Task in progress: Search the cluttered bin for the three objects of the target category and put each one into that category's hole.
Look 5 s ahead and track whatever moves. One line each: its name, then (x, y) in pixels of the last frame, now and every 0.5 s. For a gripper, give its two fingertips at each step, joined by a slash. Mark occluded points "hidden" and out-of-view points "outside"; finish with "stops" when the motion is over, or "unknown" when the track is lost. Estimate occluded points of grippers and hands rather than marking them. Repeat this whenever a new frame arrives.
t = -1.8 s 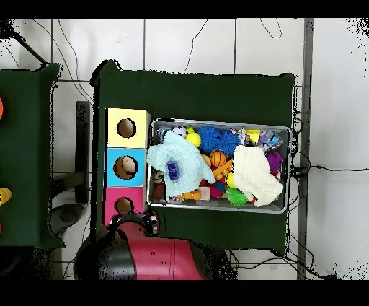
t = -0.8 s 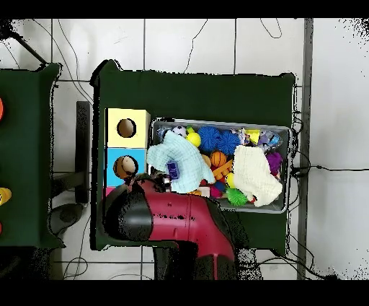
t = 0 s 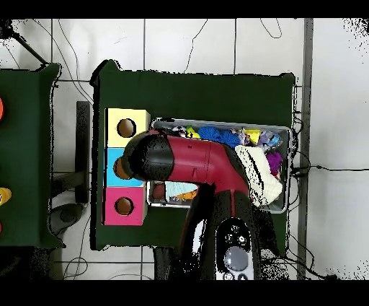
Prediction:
gripper: (166, 136)/(179, 135) (165, 130)/(178, 129) (165, 133)/(177, 133) (169, 132)/(182, 131) (173, 131)/(185, 131) (173, 136)/(184, 136) (171, 136)/(180, 135) (169, 137)/(169, 137) (167, 137)/(167, 137) (167, 135)/(167, 135) (162, 133)/(172, 133)

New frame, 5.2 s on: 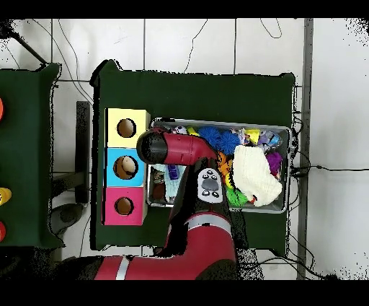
silvery wrapped candy: hidden hidden hidden (163, 129) (162, 124) (161, 121) (161, 124) (159, 136) (148, 146) (143, 150) (140, 150)
gripper: (163, 134)/(173, 133) (163, 134)/(172, 133) (166, 134)/(169, 133) (165, 133)/(167, 133) (163, 130)/(166, 129) (162, 127)/(166, 127) (164, 134)/(167, 134) (157, 148)/(161, 148) (145, 156)/(149, 155) (142, 156)/(145, 155) (138, 157)/(142, 156)

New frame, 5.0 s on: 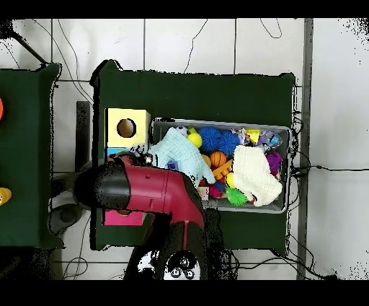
silvery wrapped candy: (140, 150) (134, 154) (132, 158) (130, 160) (128, 162) stops
gripper: (140, 156)/(143, 156) (135, 160)/(138, 160) (132, 165)/(135, 165) (130, 167)/(134, 167) (126, 169)/(131, 169) (124, 168)/(137, 169) (124, 168)/(137, 169) (141, 162)/(155, 164) (178, 152)/(191, 155) (195, 144)/(207, 147) (205, 141)/(218, 144)

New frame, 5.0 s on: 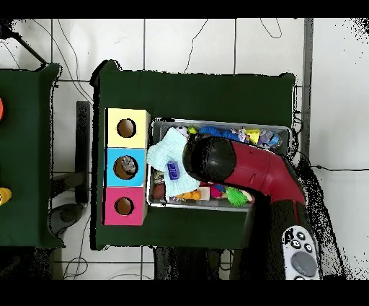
gripper: (205, 141)/(218, 144) (214, 133)/(226, 136) (230, 129)/(242, 129) (240, 131)/(252, 131) (253, 132)/(265, 132) (264, 126)/(276, 127) (262, 126)/(274, 127) (260, 129)/(272, 129) (261, 130)/(272, 129) (262, 128)/(274, 128) (266, 122)/(278, 122)

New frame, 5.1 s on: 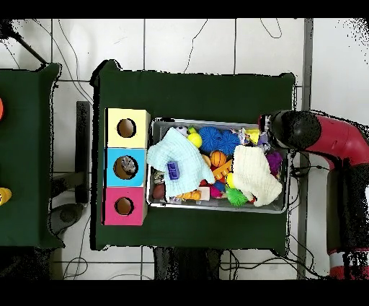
gripper: (267, 121)/(279, 121) (269, 121)/(281, 121) (267, 119)/(279, 119) (264, 117)/(275, 117) (258, 122)/(269, 121) (257, 131)/(269, 130) (259, 134)/(270, 133) (259, 135)/(271, 134) (259, 135)/(270, 134) (260, 133)/(271, 133) (261, 132)/(272, 132)

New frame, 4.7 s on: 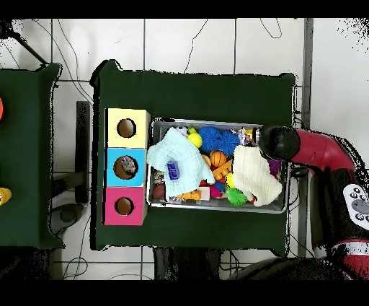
gripper: (261, 133)/(272, 132) (265, 131)/(270, 131) (267, 130)/(267, 130) (267, 130)/(268, 130) (279, 131)/(279, 131) (289, 128)/(289, 128) (290, 128)/(290, 128) (282, 134)/(282, 134) (279, 138)/(279, 138) (273, 141)/(276, 141) (267, 142)/(279, 141)

